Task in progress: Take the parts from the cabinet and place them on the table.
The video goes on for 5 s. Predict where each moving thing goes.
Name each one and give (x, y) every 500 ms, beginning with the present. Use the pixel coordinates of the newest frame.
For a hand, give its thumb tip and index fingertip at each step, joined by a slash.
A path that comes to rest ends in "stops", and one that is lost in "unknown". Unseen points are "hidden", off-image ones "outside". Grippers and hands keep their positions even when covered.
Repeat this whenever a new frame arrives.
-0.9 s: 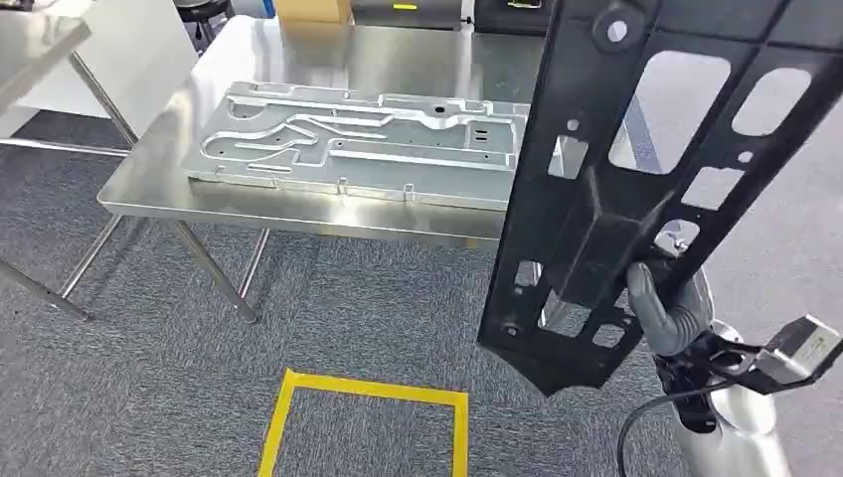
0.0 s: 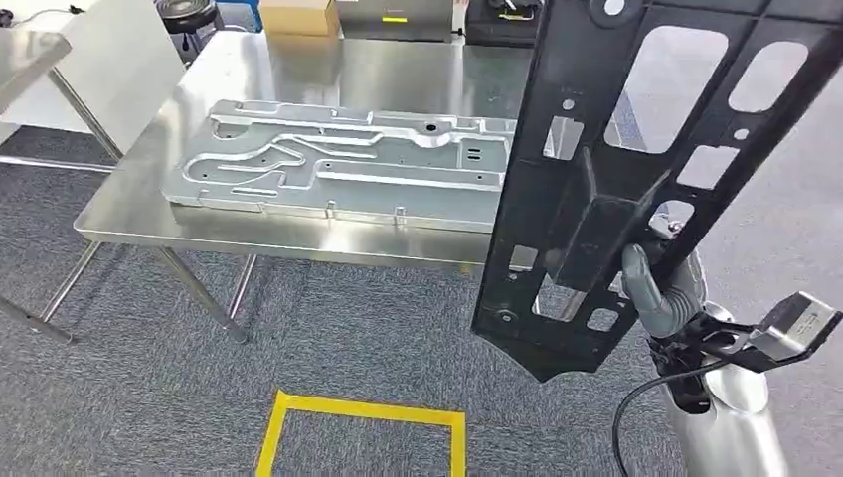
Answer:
black slotted panel: (652, 148) (655, 148) (637, 119) (531, 74) (489, 126) (500, 183) (509, 185) (518, 187) (516, 170) (514, 141) (473, 124)
right robot hand: (632, 250)/(669, 225) (635, 252)/(673, 227) (631, 213)/(668, 188) (576, 88)/(591, 70) (537, 132)/(551, 123) (529, 192)/(547, 178) outside outside outside (724, 373)/(722, 327) outside

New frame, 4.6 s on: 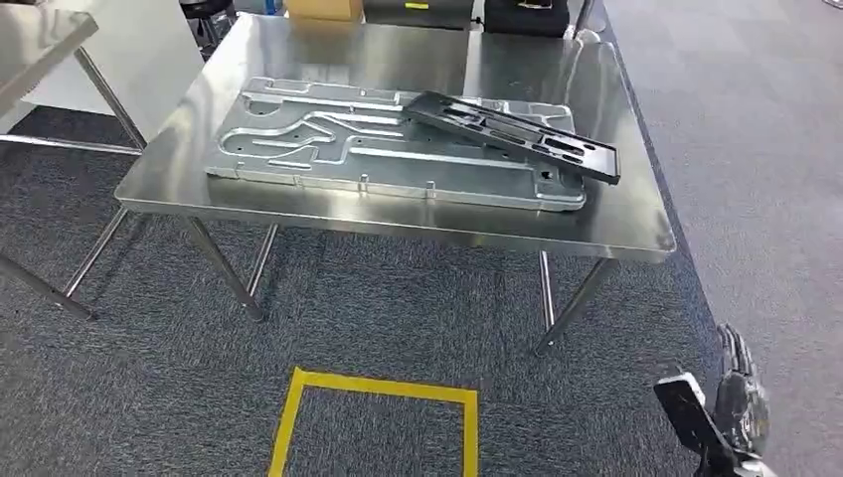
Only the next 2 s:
black slotted panel: (514, 136) (462, 122) (411, 107) (370, 94) (368, 83)
robot's right hand: (717, 350) outside outside outside outside

